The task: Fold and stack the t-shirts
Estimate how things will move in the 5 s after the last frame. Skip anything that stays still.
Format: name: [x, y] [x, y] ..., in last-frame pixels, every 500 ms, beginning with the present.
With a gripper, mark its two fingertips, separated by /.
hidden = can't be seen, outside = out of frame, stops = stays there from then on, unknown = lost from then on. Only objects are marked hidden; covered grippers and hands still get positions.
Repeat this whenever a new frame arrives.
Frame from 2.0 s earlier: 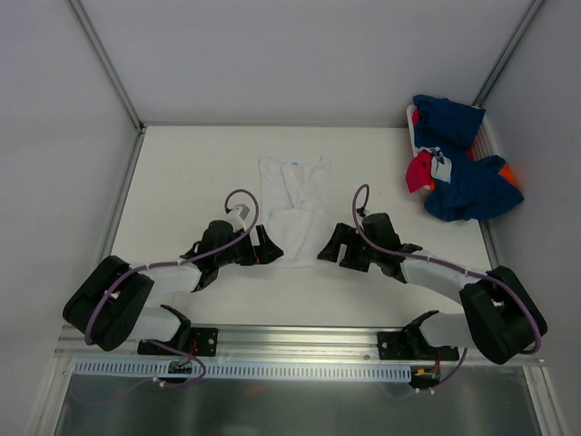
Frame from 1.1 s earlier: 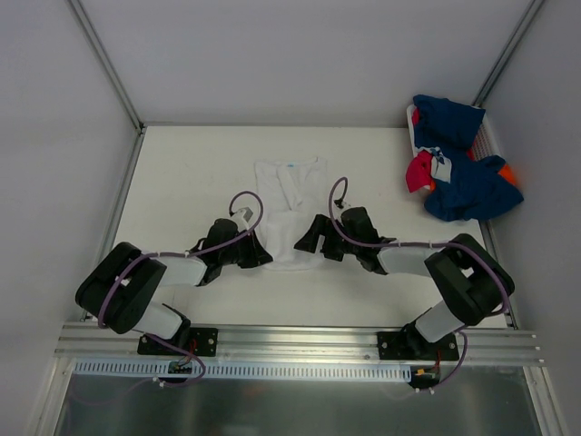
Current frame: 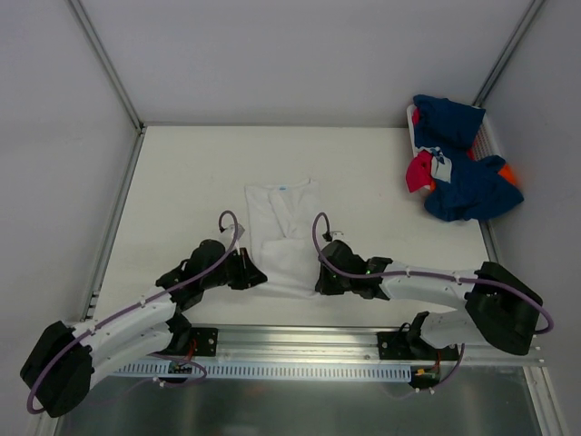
white t-shirt: [285, 240] [282, 225] [286, 210] [287, 195] [286, 186] stops
robot's left gripper: [264, 276]/[265, 276] [263, 254]/[264, 254] [263, 213]/[264, 213] [260, 197]/[261, 196] [248, 166]/[275, 161] [267, 169]/[267, 169] [286, 207]/[286, 207] [284, 212]/[284, 212] [282, 200]/[283, 200] stops
robot's right gripper: [318, 287]/[318, 287] [315, 248]/[316, 248] [314, 203]/[314, 203] [308, 187]/[308, 187] [311, 161]/[327, 161] [328, 176]/[328, 176] [310, 194]/[310, 194] [298, 189]/[298, 189] [291, 192]/[291, 192] [292, 193]/[292, 193] [287, 200]/[287, 200]

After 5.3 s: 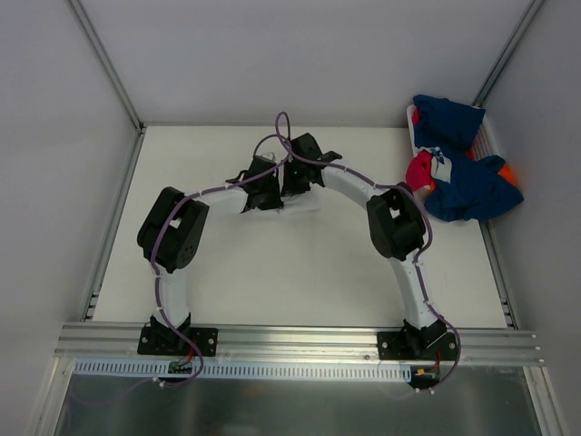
white t-shirt: [286, 186] [286, 196] [286, 209] [287, 217] [288, 218] [289, 219] [288, 217] [287, 214] [290, 214] stops
robot's left gripper: [281, 205]/[282, 205] [278, 213]/[278, 212] [277, 224]/[277, 223] [283, 233]/[284, 233] [275, 203]/[276, 203] [267, 213]/[267, 213] [263, 212]/[264, 212] [262, 210]/[262, 210] [262, 210]/[263, 210] [253, 194]/[257, 194] [246, 208]/[272, 204]
robot's right gripper: [283, 195]/[283, 195] [287, 180]/[287, 180] [314, 170]/[314, 170] [303, 151]/[303, 151] [303, 192]/[303, 192] [299, 202]/[299, 202] [302, 213]/[302, 213] [311, 213]/[311, 213] [318, 215]/[318, 215] [326, 204]/[327, 204] [325, 204]/[351, 205]

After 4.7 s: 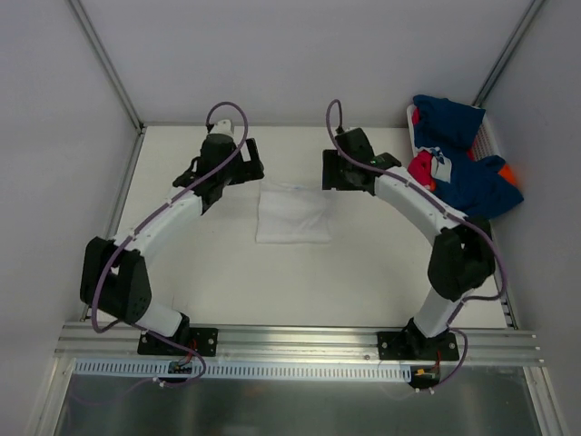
white t-shirt: [294, 213] [294, 213] [294, 213] [294, 213] [292, 212] [291, 212] [291, 213] [267, 212] [237, 210] [206, 208] [184, 200]
robot's left gripper: [233, 172]/[263, 168] [249, 226]/[273, 221] [245, 218]/[266, 210] [255, 211]/[271, 203] [257, 209]/[273, 202] [261, 208]/[275, 201] [272, 214]/[272, 213] [245, 213]/[246, 213] [216, 219]/[217, 219] [184, 214]/[185, 213] [157, 210]/[158, 209]
robot's right gripper: [325, 186]/[345, 186] [324, 226]/[347, 231] [314, 225]/[334, 232] [312, 223]/[331, 230] [306, 214]/[323, 221] [300, 210]/[316, 217] [298, 211]/[313, 218] [302, 220]/[319, 226] [309, 230]/[327, 234] [315, 234]/[334, 238] [319, 236]/[339, 238]

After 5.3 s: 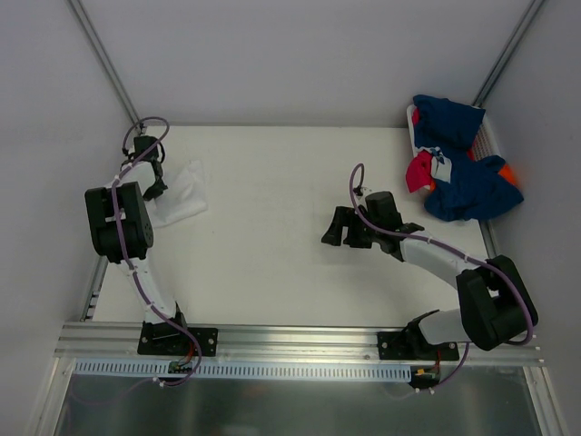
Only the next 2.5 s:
robot's left gripper: [150, 198]/[151, 198] [119, 198]/[146, 186] [170, 180]/[170, 180] [188, 191]/[189, 191] [179, 212]/[179, 211] [168, 207]/[177, 202]
robot's right gripper: [322, 240]/[343, 241] [323, 242]/[344, 243] [326, 248]/[347, 249] [329, 249]/[350, 250] [329, 250]/[350, 251] [334, 251]/[356, 252]

